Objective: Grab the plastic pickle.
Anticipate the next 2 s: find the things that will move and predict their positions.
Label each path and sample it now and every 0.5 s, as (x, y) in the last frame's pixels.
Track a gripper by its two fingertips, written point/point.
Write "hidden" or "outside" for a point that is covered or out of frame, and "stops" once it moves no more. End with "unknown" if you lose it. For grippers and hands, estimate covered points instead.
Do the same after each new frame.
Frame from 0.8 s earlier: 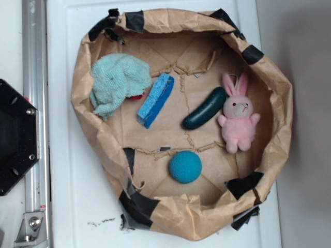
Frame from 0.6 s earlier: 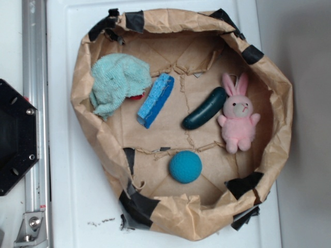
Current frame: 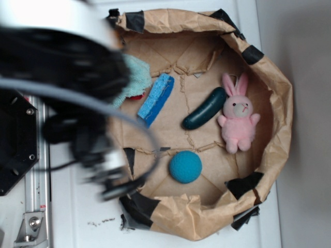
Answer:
pink plush bunny: (238, 117) (240, 117) (248, 121) (251, 120) hidden
black robot gripper: (72, 111)/(103, 101) (168, 103)/(200, 94) (205, 103)/(235, 97) (220, 103)/(245, 99) (199, 109)/(224, 106)

